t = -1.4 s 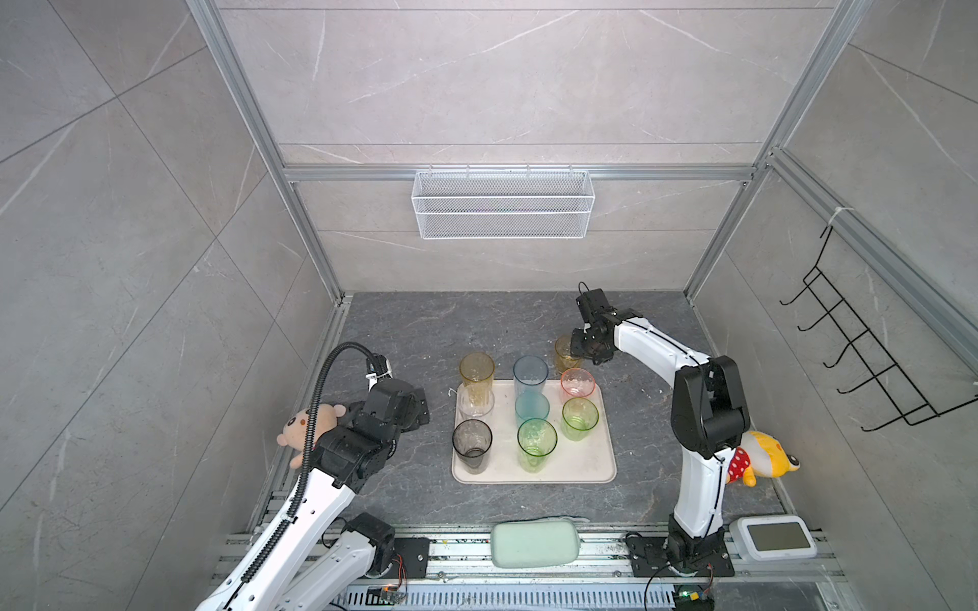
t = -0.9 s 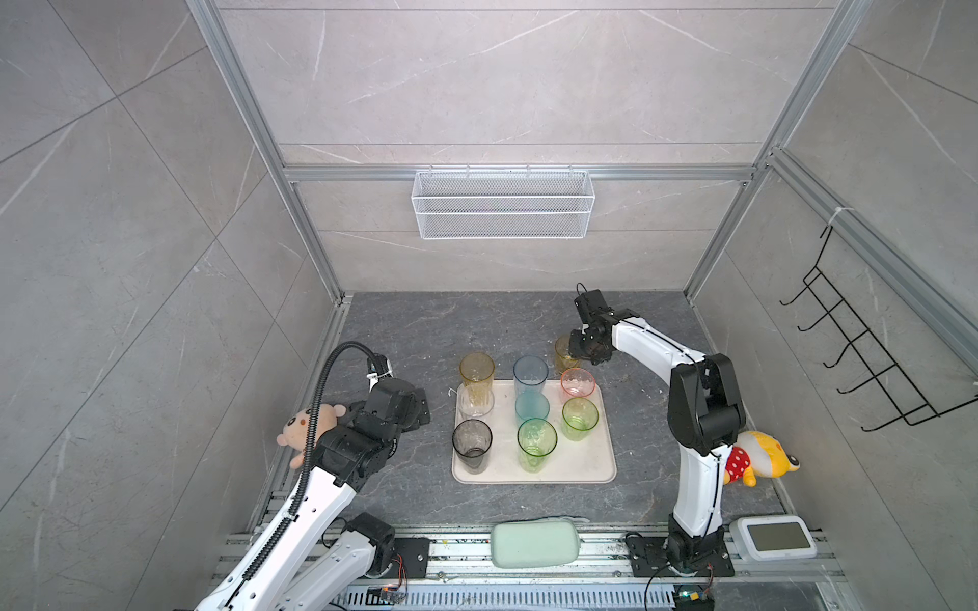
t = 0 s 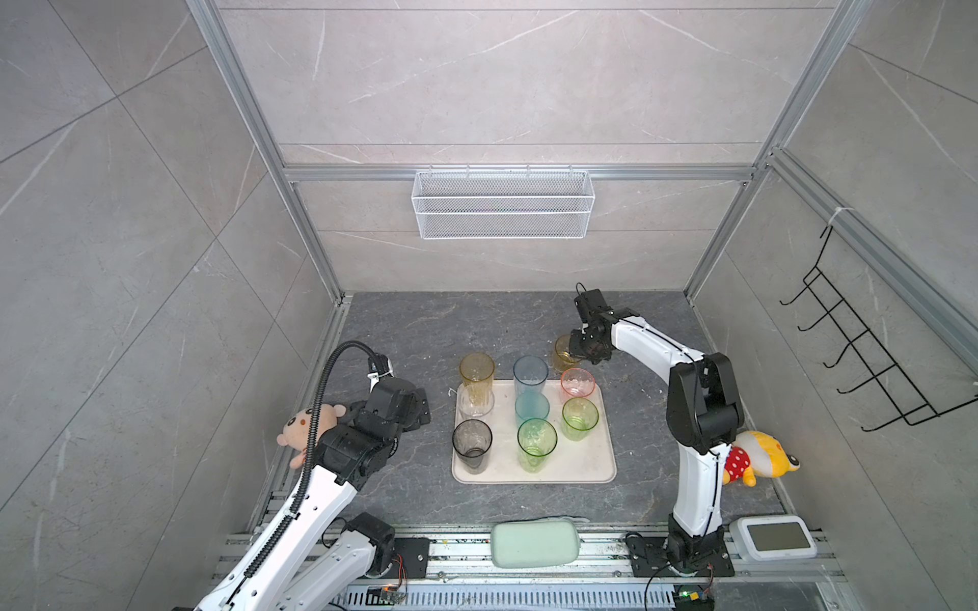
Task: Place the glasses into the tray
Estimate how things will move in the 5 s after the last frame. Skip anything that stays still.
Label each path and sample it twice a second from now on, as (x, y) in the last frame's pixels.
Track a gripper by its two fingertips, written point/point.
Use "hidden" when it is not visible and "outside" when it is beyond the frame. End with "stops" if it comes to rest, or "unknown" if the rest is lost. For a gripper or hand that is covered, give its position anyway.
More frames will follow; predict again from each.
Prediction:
short amber glass: (567, 351) (578, 339) (593, 338) (600, 371) (606, 404) (613, 437) (603, 452) (596, 460) stops
robot's right gripper: (580, 354)/(582, 354) (591, 343)/(594, 343) (608, 342)/(611, 342) (626, 357)/(628, 357) (639, 393)/(642, 393) (631, 435)/(634, 435) (619, 457)/(622, 456) (610, 459)/(613, 459) stops

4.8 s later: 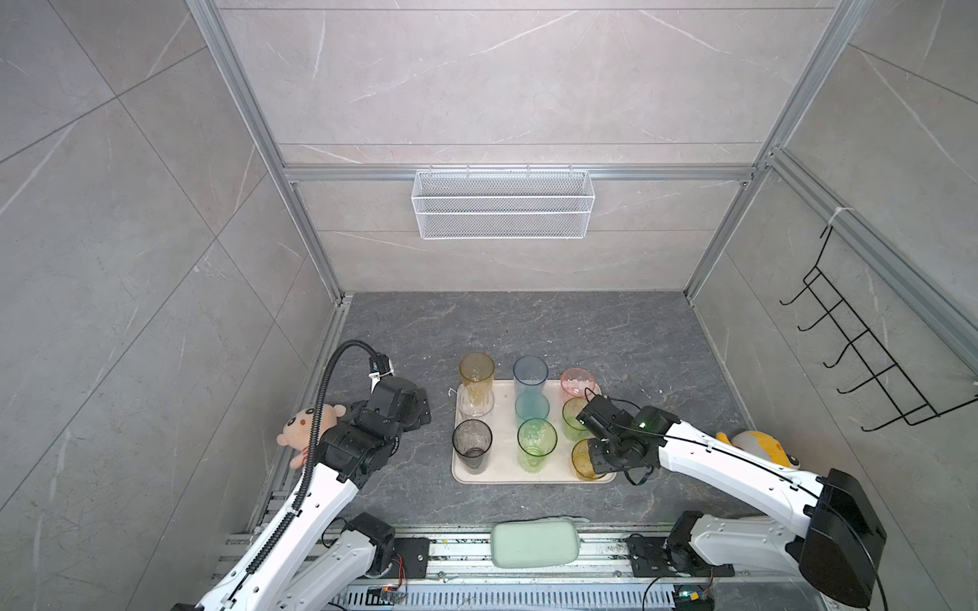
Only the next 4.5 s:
robot's left gripper: (376, 405)/(419, 396) (376, 405)/(419, 396) (376, 405)/(419, 396) (376, 405)/(419, 396) (371, 397)/(414, 385) (347, 386)/(391, 370) (326, 413)/(365, 391) (333, 410)/(371, 393) (352, 393)/(390, 383) (362, 387)/(399, 380)
robot's right gripper: (604, 459)/(606, 459) (601, 458)/(606, 457) (601, 454)/(615, 452) (603, 427)/(622, 425) (594, 377)/(628, 373) (633, 352)/(678, 359) (655, 374)/(695, 391) (647, 371)/(685, 385) (632, 374)/(671, 382) (619, 374)/(657, 377)

